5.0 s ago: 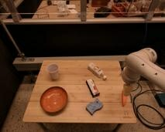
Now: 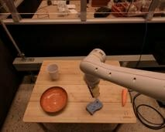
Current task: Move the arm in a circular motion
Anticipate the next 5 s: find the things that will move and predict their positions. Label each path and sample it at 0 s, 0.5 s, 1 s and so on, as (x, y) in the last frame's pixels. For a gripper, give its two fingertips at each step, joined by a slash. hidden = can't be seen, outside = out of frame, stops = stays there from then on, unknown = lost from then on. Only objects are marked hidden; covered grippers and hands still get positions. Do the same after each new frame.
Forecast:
robot's right gripper: (97, 97)/(86, 81) (95, 96)/(84, 80) (94, 96)/(83, 80) (92, 96)/(82, 81) (91, 96)/(81, 81) stops

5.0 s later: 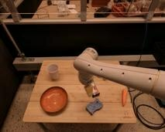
robot's right gripper: (90, 96)/(81, 80) (91, 96)/(81, 80) (90, 96)/(81, 80) (90, 96)/(81, 80) (90, 96)/(81, 80) (89, 96)/(81, 80) (89, 96)/(81, 80) (89, 96)/(81, 80) (83, 88)/(73, 74) (78, 76)/(69, 65) (88, 76)/(83, 63)

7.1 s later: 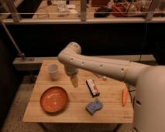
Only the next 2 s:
robot's right gripper: (78, 88)/(71, 73) (71, 79)/(62, 66) (80, 72)/(73, 59) (94, 69)/(90, 55) (109, 70)/(108, 56)

